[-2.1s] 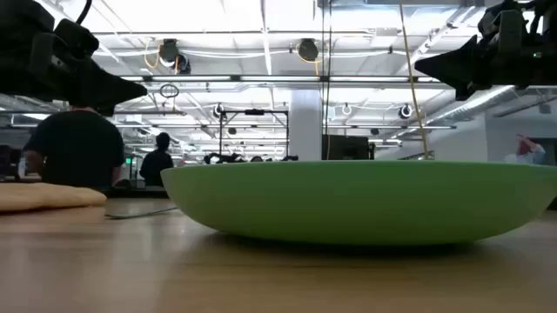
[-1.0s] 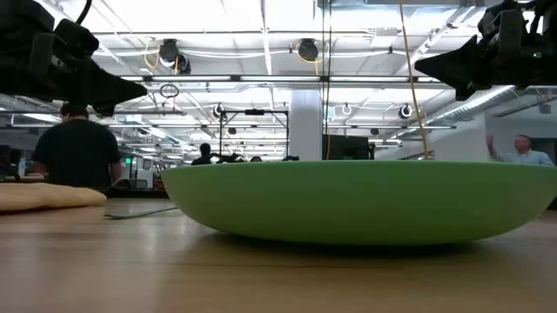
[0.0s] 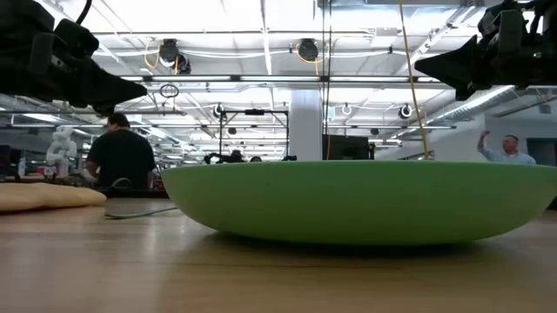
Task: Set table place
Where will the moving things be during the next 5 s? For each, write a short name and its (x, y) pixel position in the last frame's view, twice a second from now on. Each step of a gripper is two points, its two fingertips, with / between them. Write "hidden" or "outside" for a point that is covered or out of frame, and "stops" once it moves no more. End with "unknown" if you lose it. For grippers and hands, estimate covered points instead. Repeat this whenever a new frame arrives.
robot's right gripper: (415, 76)/(415, 76) (415, 76)/(415, 76) (415, 76)/(415, 76) (415, 76)/(415, 76) (415, 71)/(415, 71) (409, 75)/(409, 75) (382, 70)/(384, 79) (375, 81)/(382, 92) (369, 99)/(379, 107) (352, 144)/(358, 146) (348, 163)/(360, 165)

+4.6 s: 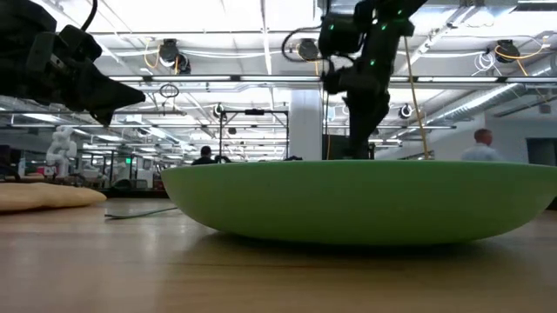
white bowl: hidden hidden hidden hidden hidden hidden (320, 177) (322, 139) (332, 88) (343, 90) (351, 110)
robot's right gripper: (351, 153)/(357, 155) (349, 163)/(361, 166) (348, 166)/(360, 169) (345, 186)/(358, 187) (343, 188)/(352, 189) (344, 187)/(344, 187) (339, 178)/(339, 178) (332, 143)/(332, 143) (324, 116)/(324, 116) (312, 96)/(312, 96) (317, 153)/(317, 153)

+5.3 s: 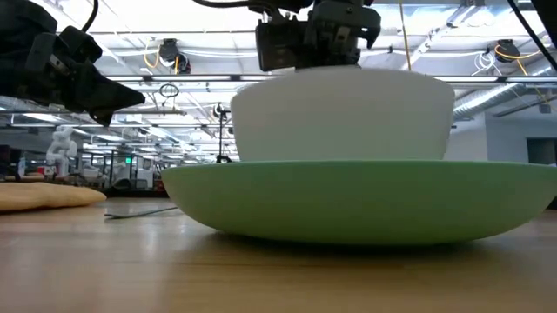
white bowl: (343, 136) (345, 158) (346, 169) stops
robot's right gripper: (309, 156)/(309, 156) (325, 172)/(325, 172) (332, 187)/(332, 187) (326, 161)/(326, 163) (310, 74)/(310, 74) outside (385, 6)/(385, 6) (421, 38)/(421, 38) (450, 42)/(450, 42) (469, 52)/(469, 52) (470, 24)/(470, 24)

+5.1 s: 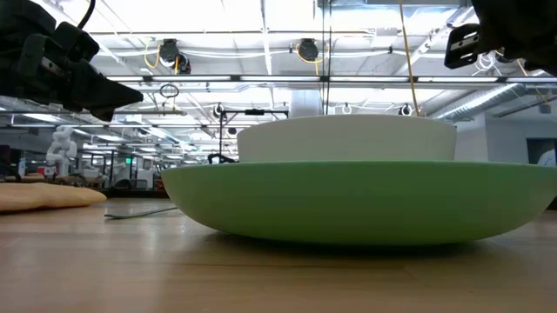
robot's left gripper: (142, 97)/(140, 96) (142, 97)/(140, 96) (153, 66)/(151, 64) (203, 75)/(202, 73) (238, 105)/(237, 103) (241, 128)/(240, 127) (243, 151)/(235, 149) (249, 172)/(230, 175) (243, 195)/(223, 199) (243, 201)/(223, 205) (234, 205)/(219, 207)
robot's right gripper: (472, 23)/(472, 23) (454, 73)/(454, 73) (455, 88)/(455, 88) (455, 81)/(455, 81) (454, 80)/(454, 80) (454, 80)/(453, 81) (454, 80)/(447, 84) stops

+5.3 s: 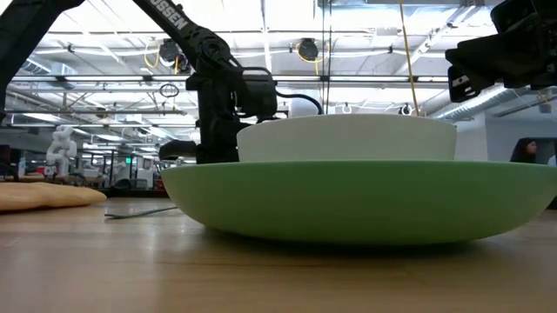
iridescent metal fork: hidden hidden (226, 147) (174, 110) (133, 128) (91, 146) (56, 161) (49, 165) (44, 168) (45, 197) (73, 206)
robot's left gripper: (225, 207)/(224, 207) (242, 192)/(242, 193) (234, 138)/(234, 138) (178, 113)/(178, 113) (99, 134)/(99, 134) (86, 160)/(86, 160) (93, 160)/(93, 161) (80, 171)/(80, 171) (61, 170)/(60, 170) (58, 201)/(57, 201) (112, 199)/(111, 200)
robot's right gripper: (455, 80)/(446, 84) (455, 80)/(446, 84) (455, 80)/(446, 84) (454, 74)/(446, 80) (454, 71)/(445, 77) (454, 70)/(445, 75) stops

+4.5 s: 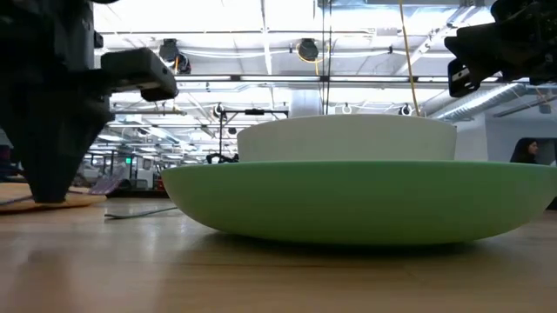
iridescent metal fork: (45, 197) (73, 206) (94, 190) (95, 204) (97, 218) (98, 232) stops
robot's left gripper: (58, 201)/(57, 201) (112, 199)/(111, 200) (153, 184)/(152, 184) (151, 221)/(150, 221) (151, 224)/(149, 224) (155, 224)/(143, 227) (153, 213)/(133, 216) (160, 198)/(140, 202) (170, 142)/(150, 149) (136, 151)/(135, 151) (105, 182)/(104, 182)

